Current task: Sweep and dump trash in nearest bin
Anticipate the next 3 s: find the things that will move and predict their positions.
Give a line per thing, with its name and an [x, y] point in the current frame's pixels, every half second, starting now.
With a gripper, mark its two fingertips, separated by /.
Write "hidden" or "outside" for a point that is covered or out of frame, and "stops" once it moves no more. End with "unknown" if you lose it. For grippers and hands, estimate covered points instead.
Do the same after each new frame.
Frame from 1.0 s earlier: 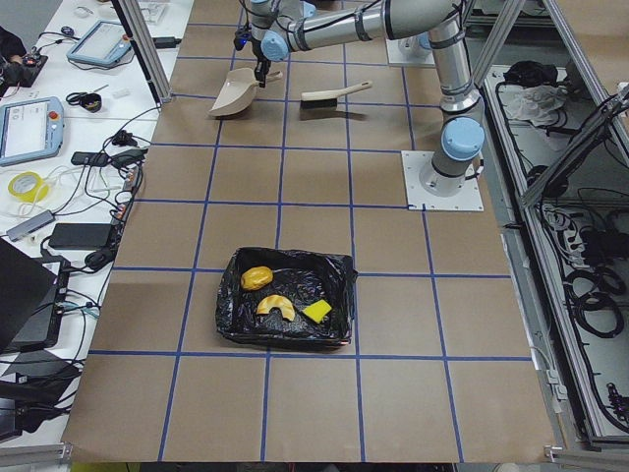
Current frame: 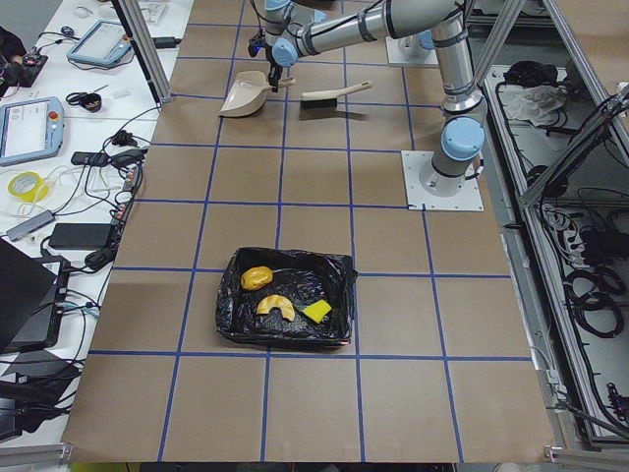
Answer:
robot's left gripper: [275, 92]/[277, 87] [277, 92]/[279, 86] [278, 92]/[281, 83] [273, 88]/[277, 74] [280, 88]/[283, 71] [312, 67]/[315, 50] [295, 65]/[297, 47]

